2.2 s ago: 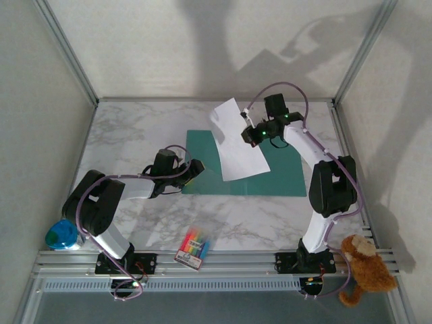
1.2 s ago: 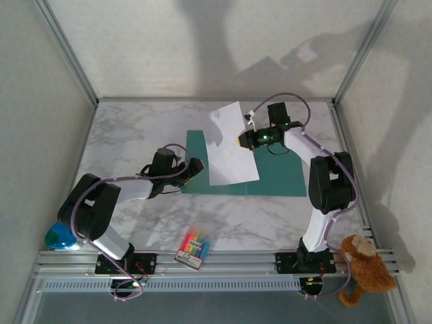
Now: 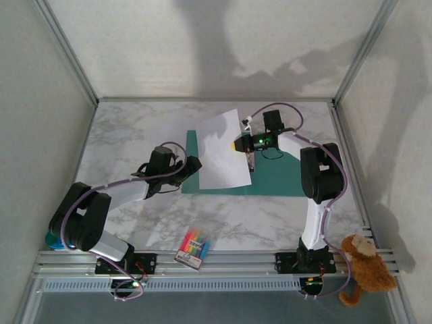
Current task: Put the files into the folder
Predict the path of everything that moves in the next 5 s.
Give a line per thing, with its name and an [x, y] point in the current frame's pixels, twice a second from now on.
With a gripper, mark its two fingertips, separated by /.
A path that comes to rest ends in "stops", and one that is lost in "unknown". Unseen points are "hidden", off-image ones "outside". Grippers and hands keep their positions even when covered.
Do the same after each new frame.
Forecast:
white sheet of paper: [222, 152] [219, 152] [216, 153] [214, 155] [213, 156] [214, 157] [214, 157] [214, 156] [215, 155] [213, 160] [211, 160]
robot's right gripper: [232, 147]/[232, 147] [231, 148]/[231, 148] [227, 149]/[227, 149] [225, 150]/[225, 150] [224, 153]/[225, 154] [225, 148]/[228, 149] [227, 141]/[228, 142] [228, 143]/[228, 143] [230, 140]/[230, 140] [229, 145]/[229, 145] [226, 145]/[226, 145]

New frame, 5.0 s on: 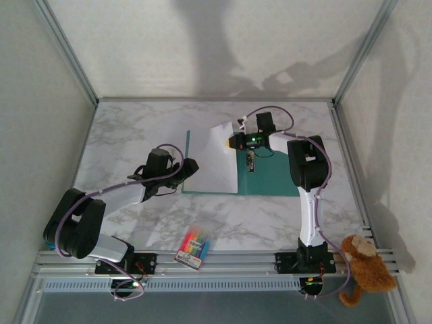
robot's left gripper: [185, 176]/[197, 167] [185, 176]/[196, 167] [184, 177]/[196, 167] [184, 177]/[196, 167] [184, 177]/[196, 167] [182, 179]/[194, 169] [182, 181]/[193, 171] [181, 183]/[193, 173] [181, 183]/[193, 173] [181, 184]/[192, 174] [176, 174]/[190, 165]

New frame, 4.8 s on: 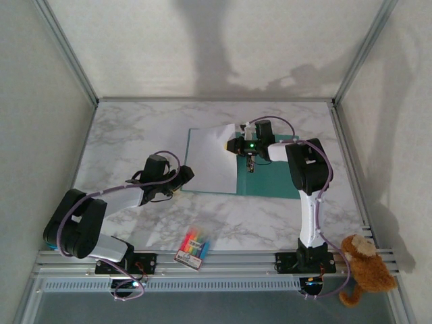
robot's left gripper: [179, 184]/[192, 174] [175, 155]/[193, 147] [204, 143]/[223, 141] [225, 163]/[242, 160] [227, 169]/[244, 166] [227, 169]/[243, 166] [225, 169]/[241, 167] [229, 163]/[246, 160] [230, 167]/[246, 165] stops
robot's right gripper: [225, 148]/[227, 149] [239, 130]/[246, 132] [252, 156]/[260, 160] [257, 157]/[264, 163] stops

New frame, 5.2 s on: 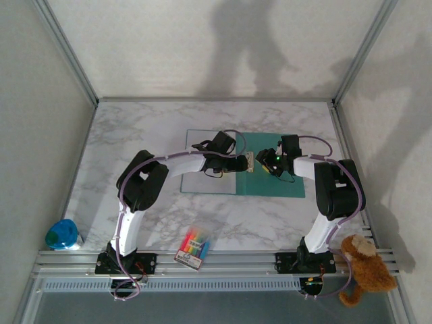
white sheet of paper: [211, 161] [210, 161] [210, 161] [209, 161] [203, 160] [200, 159] stops
green folder with metal clip: [242, 163] [242, 163] [242, 163] [242, 163] [235, 162] [232, 162] stops
robot's left gripper: [228, 168]/[245, 167] [233, 173]/[249, 172] [230, 174]/[246, 174] [229, 172]/[246, 172] [225, 156]/[243, 154] [224, 159]/[241, 157] [230, 164]/[243, 164] [235, 167]/[240, 167] stops
robot's right gripper: [257, 159]/[263, 165] [257, 159]/[263, 165] [257, 159]/[263, 165] [256, 159]/[262, 165] [246, 159]/[252, 165] [249, 152]/[257, 158] [260, 157]/[267, 164] stops

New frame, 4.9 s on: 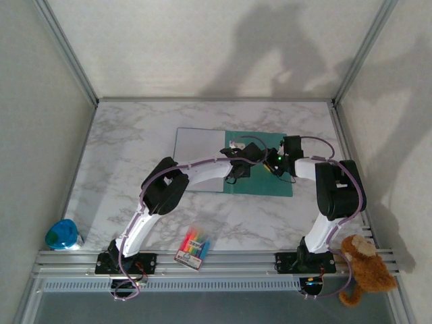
robot's left gripper: [234, 169]/[239, 169] [233, 168]/[240, 168] [235, 168]/[238, 168] [235, 168]/[236, 168] [235, 168]/[236, 168] [237, 166]/[238, 166] [232, 158]/[235, 158] [228, 152]/[234, 151] [215, 151]/[228, 149] [176, 152]/[195, 143] [175, 158]/[191, 147]

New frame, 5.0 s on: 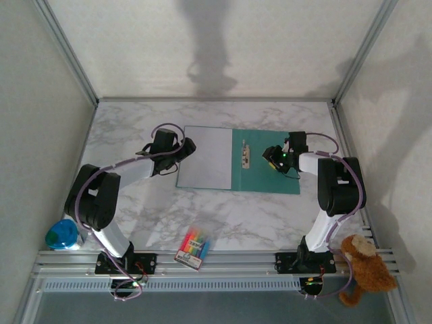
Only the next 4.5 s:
robot's left gripper: [175, 158]/[191, 147] [176, 165]/[191, 153] [156, 173]/[173, 161] [125, 188]/[143, 175] [136, 167]/[152, 154] [157, 159]/[171, 149] [165, 165]/[180, 159] [158, 159]/[176, 153] [115, 172]/[132, 155] [109, 190]/[122, 170]
robot's right gripper: [264, 157]/[270, 163] [264, 156]/[271, 163] [264, 156]/[271, 162] [264, 156]/[270, 162] [264, 157]/[271, 163] [264, 156]/[270, 163] [263, 156]/[269, 163] [249, 152]/[256, 158] [188, 148]/[196, 151] [166, 156]/[173, 158]

